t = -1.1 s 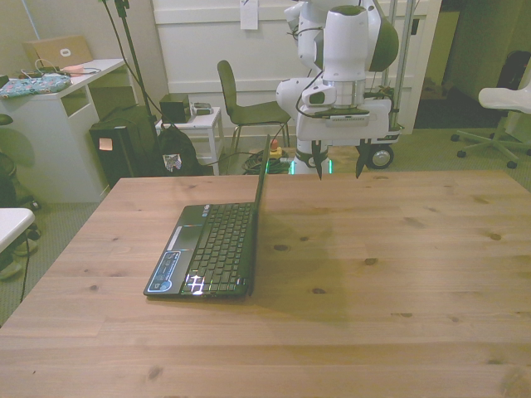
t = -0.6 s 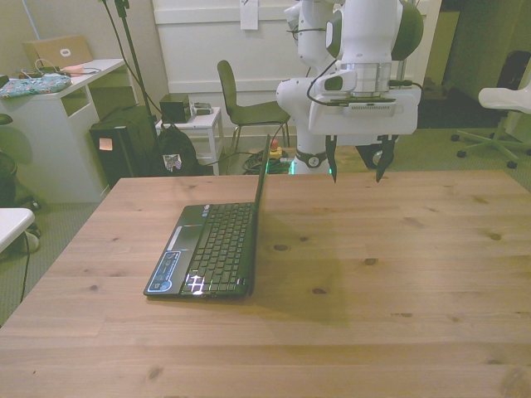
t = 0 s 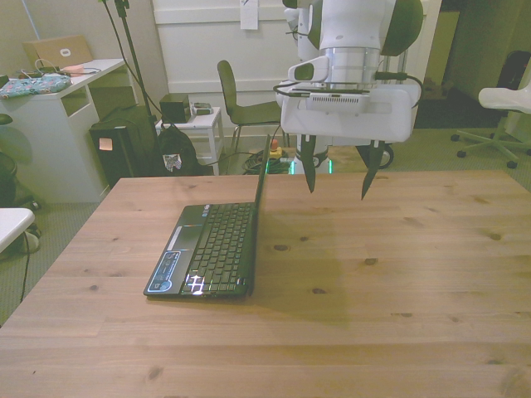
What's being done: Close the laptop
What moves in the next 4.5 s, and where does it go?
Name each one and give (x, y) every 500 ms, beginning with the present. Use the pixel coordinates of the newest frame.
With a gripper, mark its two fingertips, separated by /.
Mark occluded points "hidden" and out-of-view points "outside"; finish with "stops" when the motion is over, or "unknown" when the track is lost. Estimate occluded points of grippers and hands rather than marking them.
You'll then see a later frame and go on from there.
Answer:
black laptop: (217, 235) (217, 235) (217, 235) (217, 235) (217, 235) (215, 234) (213, 233) (211, 234) (209, 241) (207, 247)
robot gripper: (312, 193)/(362, 200) (329, 184)/(373, 194) (332, 176)/(369, 186) (317, 170)/(343, 178) (299, 164)/(315, 171) (273, 164)/(284, 170) (247, 164)/(254, 169) (223, 169)/(226, 173) (209, 192)/(211, 196) (195, 215)/(195, 219)

